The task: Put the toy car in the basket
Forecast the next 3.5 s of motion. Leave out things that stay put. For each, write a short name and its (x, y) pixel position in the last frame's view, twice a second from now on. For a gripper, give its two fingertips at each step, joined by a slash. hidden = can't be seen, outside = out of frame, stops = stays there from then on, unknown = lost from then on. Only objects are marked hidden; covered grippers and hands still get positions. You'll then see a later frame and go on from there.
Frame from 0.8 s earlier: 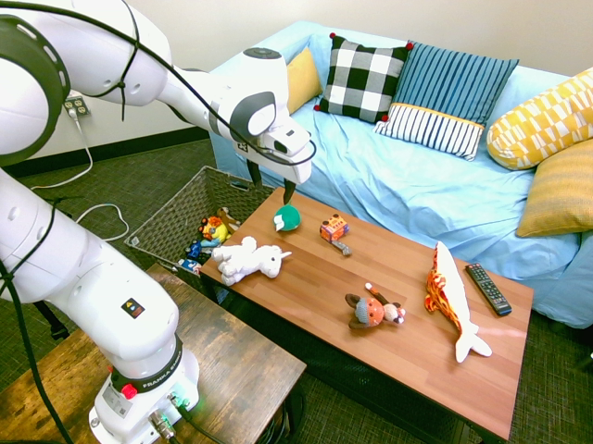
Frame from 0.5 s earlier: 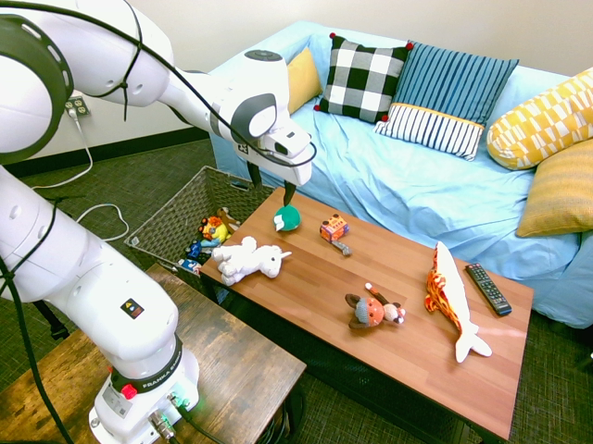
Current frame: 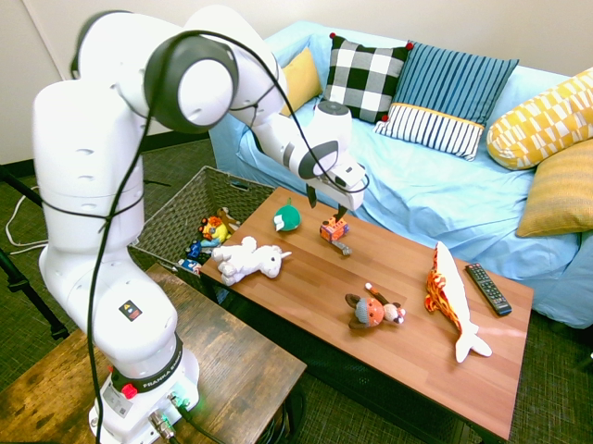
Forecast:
orange toy truck: (335, 232) (335, 232) (334, 232) (332, 227) (325, 196) (261, 170) (203, 177) hidden
gripper: (341, 217)/(319, 203) (352, 226)/(332, 214) (346, 231)/(328, 218) (343, 228)/(329, 218) (348, 215)/(337, 207) (279, 150)/(266, 146) (213, 168)/(201, 168) (215, 170)/(204, 169)

